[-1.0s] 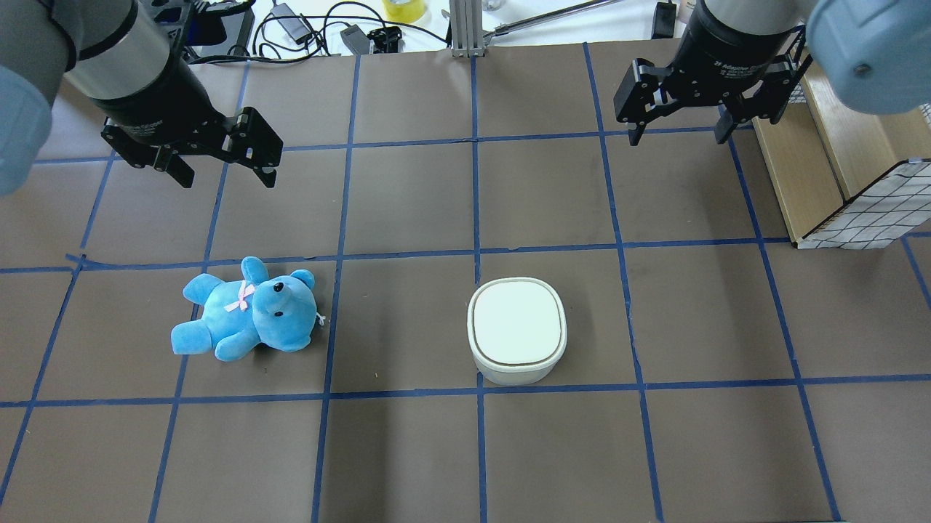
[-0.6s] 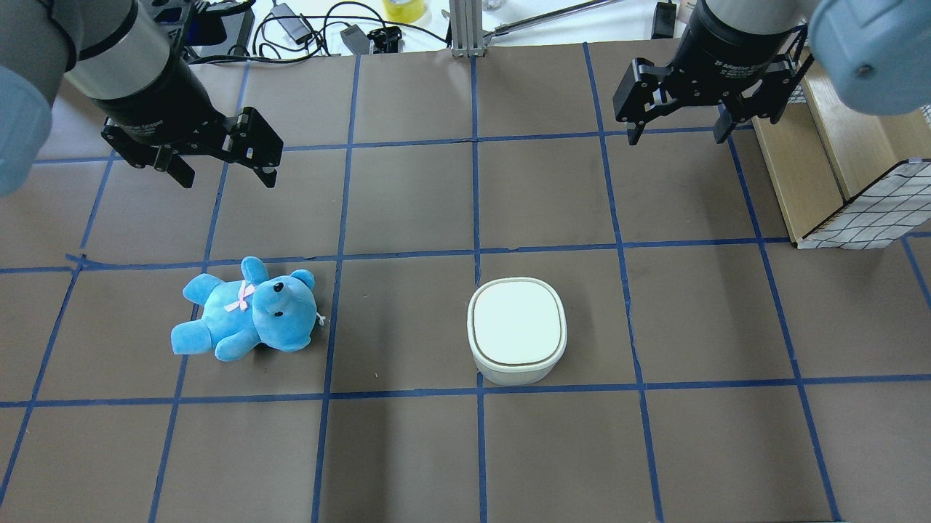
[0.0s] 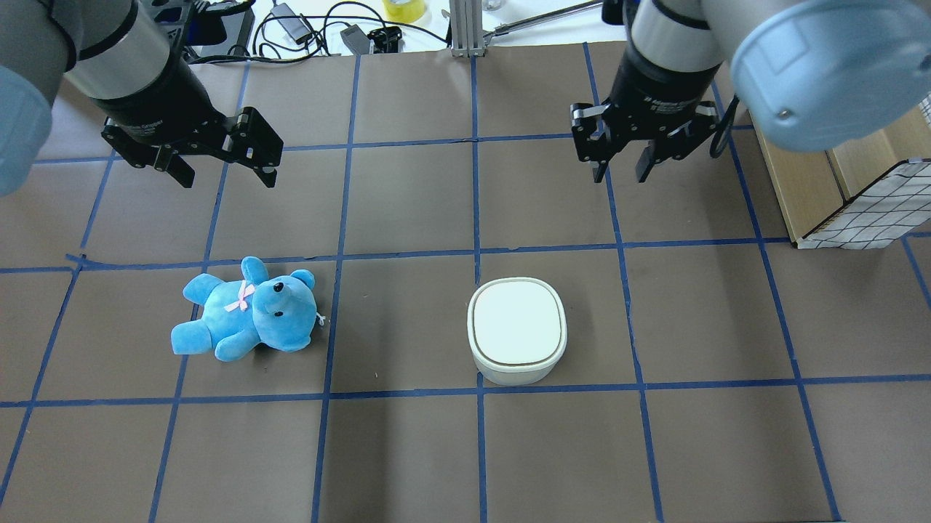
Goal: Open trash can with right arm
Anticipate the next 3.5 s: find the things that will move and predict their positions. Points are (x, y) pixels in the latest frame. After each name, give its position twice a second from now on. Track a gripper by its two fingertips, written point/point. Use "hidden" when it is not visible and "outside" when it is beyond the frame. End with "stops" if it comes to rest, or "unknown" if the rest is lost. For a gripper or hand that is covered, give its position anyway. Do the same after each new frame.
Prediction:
white trash can lid: (516, 321) (516, 321) (516, 321) (516, 323) (516, 324) (510, 317) (501, 314) (496, 312)
robot's right gripper: (594, 174)/(649, 174) (546, 246)/(547, 246) (531, 310)/(531, 310) (532, 325)/(532, 325) (529, 315)/(532, 315) (522, 226)/(570, 226) (586, 155)/(663, 148) (597, 150)/(674, 142)

